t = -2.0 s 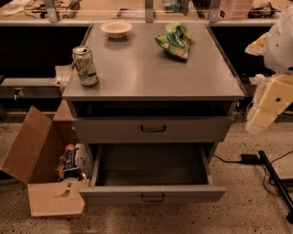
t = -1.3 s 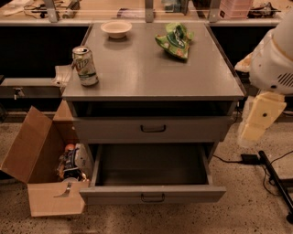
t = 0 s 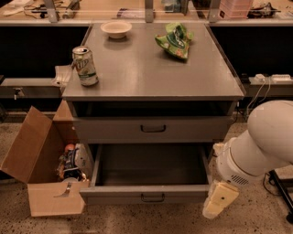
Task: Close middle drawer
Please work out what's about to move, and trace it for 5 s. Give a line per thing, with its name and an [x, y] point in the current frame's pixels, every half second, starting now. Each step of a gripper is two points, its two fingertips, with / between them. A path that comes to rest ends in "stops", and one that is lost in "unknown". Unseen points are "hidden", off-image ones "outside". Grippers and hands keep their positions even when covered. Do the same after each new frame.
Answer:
robot gripper: [208, 215]/[214, 147] [201, 224]/[209, 159] [191, 232]/[201, 177] [187, 232]/[195, 193] [183, 232]/[190, 207] [178, 232]/[183, 217] [175, 232]/[177, 227] [176, 232]/[174, 231] [176, 232]/[174, 230] [178, 219]/[176, 216] [180, 208]/[178, 205]

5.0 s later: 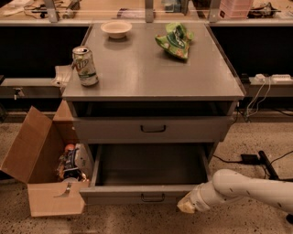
gray drawer with black handle: [152, 175] [152, 173] [152, 171] [152, 169] [152, 167] [151, 165] [151, 164] [151, 162] [151, 161] [151, 160] [150, 159]
robot gripper: [180, 208]/[178, 205] [180, 204]/[178, 201] [179, 201]/[176, 197] [177, 197]/[175, 194] [174, 192]/[172, 189] [173, 190]/[171, 186] [172, 188]/[170, 185] [172, 186]/[170, 182] [170, 183]/[168, 180] [168, 180]/[165, 177] [167, 178]/[164, 175]

